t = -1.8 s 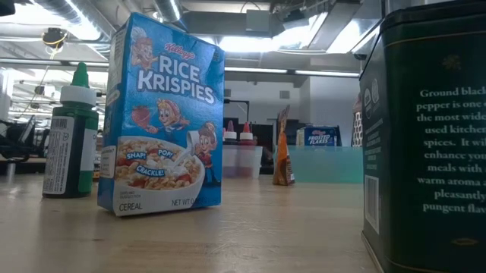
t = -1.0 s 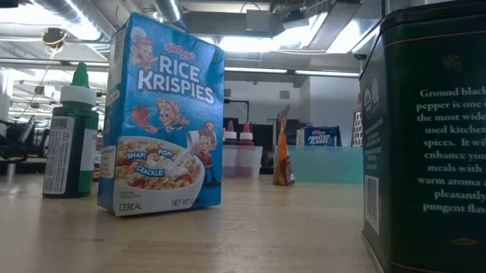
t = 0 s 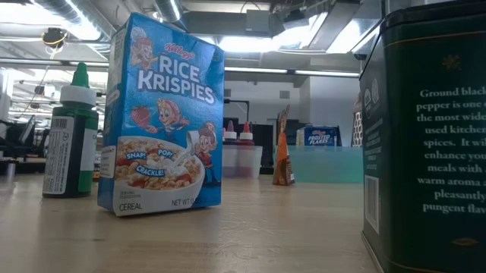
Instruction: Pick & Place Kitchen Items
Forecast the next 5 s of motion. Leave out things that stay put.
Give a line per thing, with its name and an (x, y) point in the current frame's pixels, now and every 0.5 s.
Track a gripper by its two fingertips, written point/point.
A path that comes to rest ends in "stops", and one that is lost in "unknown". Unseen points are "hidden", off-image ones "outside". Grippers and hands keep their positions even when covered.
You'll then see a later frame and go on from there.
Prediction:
red cereal box: hidden (193, 2) (200, 5) (210, 6) (216, 5) (217, 4) (218, 3) (219, 2) (219, 2) (219, 2) hidden

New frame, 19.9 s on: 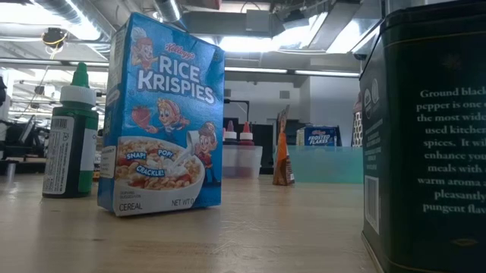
red cereal box: (197, 2) (204, 1) hidden hidden hidden hidden (416, 14) (369, 50) (345, 82) (335, 104) (329, 117)
robot's left gripper: outside outside outside outside outside (192, 3)/outside (193, 9)/outside stops
robot's right gripper: outside outside outside outside outside outside outside/(432, 0) (364, 36)/(368, 41) (333, 61)/(336, 66) (326, 85)/(327, 90) (322, 111)/(322, 114)

